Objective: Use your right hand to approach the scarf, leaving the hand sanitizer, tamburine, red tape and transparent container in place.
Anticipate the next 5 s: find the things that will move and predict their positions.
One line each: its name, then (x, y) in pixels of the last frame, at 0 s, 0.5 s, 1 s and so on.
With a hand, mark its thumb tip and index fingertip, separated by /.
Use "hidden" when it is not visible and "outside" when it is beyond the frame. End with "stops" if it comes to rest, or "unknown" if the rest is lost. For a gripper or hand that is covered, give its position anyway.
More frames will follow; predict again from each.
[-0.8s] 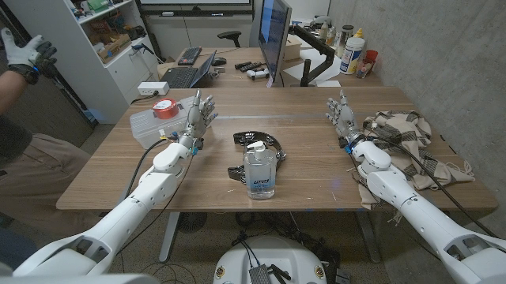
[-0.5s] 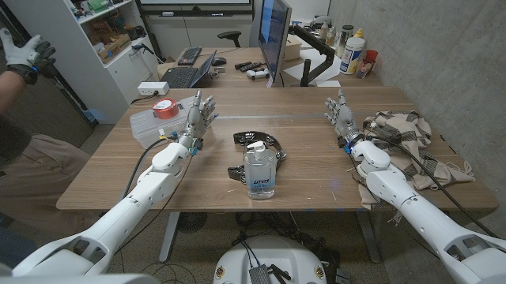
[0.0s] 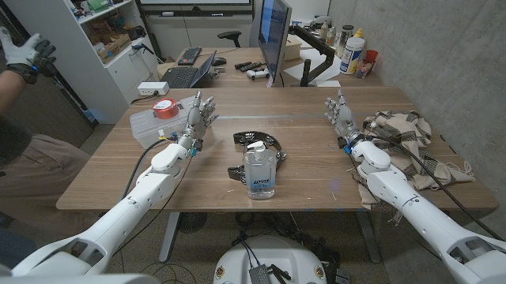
left robot hand: (199, 91)/(212, 97) (201, 90)/(214, 97) (203, 88)/(217, 95) (205, 87)/(218, 94) (206, 86)/(220, 93) (206, 86)/(220, 93) (207, 86)/(221, 93) (209, 87)/(222, 94) (210, 87)/(222, 94) stops
right robot hand: (340, 90)/(328, 99) (343, 88)/(333, 96) (347, 83)/(338, 92) (352, 81)/(345, 90) (356, 79)/(350, 88) (359, 78)/(355, 87) (362, 77)/(362, 85) (364, 77)/(371, 82) (366, 81)/(377, 83) (368, 87)/(383, 86) (370, 92)/(388, 89)
gloved human hand: (2, 28)/(38, 34) (2, 24)/(40, 30) (1, 22)/(42, 28) (2, 23)/(44, 28) (3, 23)/(47, 28) (4, 24)/(48, 27) (5, 26)/(50, 27) (10, 32)/(54, 29) (20, 38)/(62, 33) (32, 44)/(73, 38) (44, 50)/(84, 42)

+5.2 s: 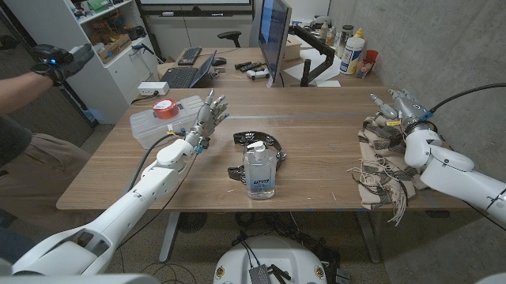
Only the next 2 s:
right robot hand: (371, 95)/(391, 90) (373, 100)/(393, 95) (374, 104)/(395, 99) (374, 106)/(395, 102) (373, 108)/(395, 104)

